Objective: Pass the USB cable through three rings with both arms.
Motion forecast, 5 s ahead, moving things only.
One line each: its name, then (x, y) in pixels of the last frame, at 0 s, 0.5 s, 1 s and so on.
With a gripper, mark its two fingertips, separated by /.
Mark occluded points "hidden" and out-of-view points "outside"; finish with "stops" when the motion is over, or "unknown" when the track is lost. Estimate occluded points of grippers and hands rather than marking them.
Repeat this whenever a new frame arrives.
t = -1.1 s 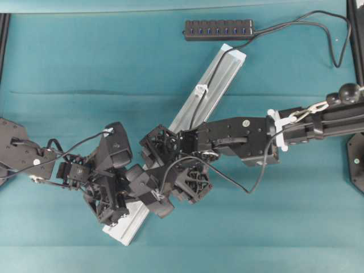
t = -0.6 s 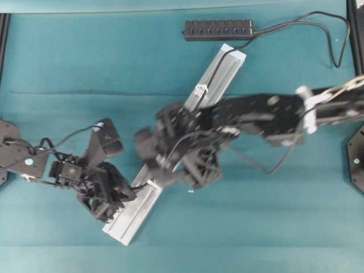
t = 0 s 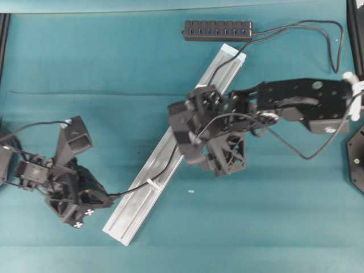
black USB cable: (218, 68) (214, 74) (210, 80) (207, 83) stops
robot's left gripper: (113, 198)/(114, 201) (99, 193)/(99, 196) (96, 192)/(96, 194) (96, 191)/(97, 195) (96, 179)/(97, 208) (91, 160)/(83, 198) (68, 129)/(56, 171) (37, 116)/(24, 160) (24, 107)/(11, 154) stops
robot's right gripper: (193, 163)/(181, 126) (207, 162)/(199, 123) (203, 159)/(197, 120) (194, 157)/(191, 117) (200, 157)/(198, 118) (200, 147)/(200, 105) (226, 140)/(227, 97) (258, 134)/(258, 90) (300, 139)/(295, 92) (315, 140)/(308, 91) (322, 140)/(314, 91)

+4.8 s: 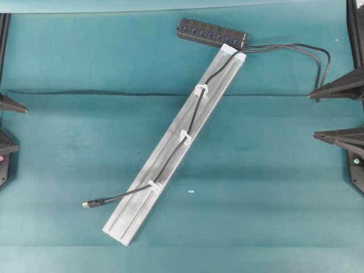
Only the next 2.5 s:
robot's left gripper: (23, 105)/(9, 152) (32, 110)/(19, 155) stops
robot's right gripper: (323, 139)/(315, 90) (323, 138)/(315, 89) (326, 135)/(318, 86) (327, 135)/(319, 86) (333, 131)/(326, 82) (335, 131)/(327, 82)

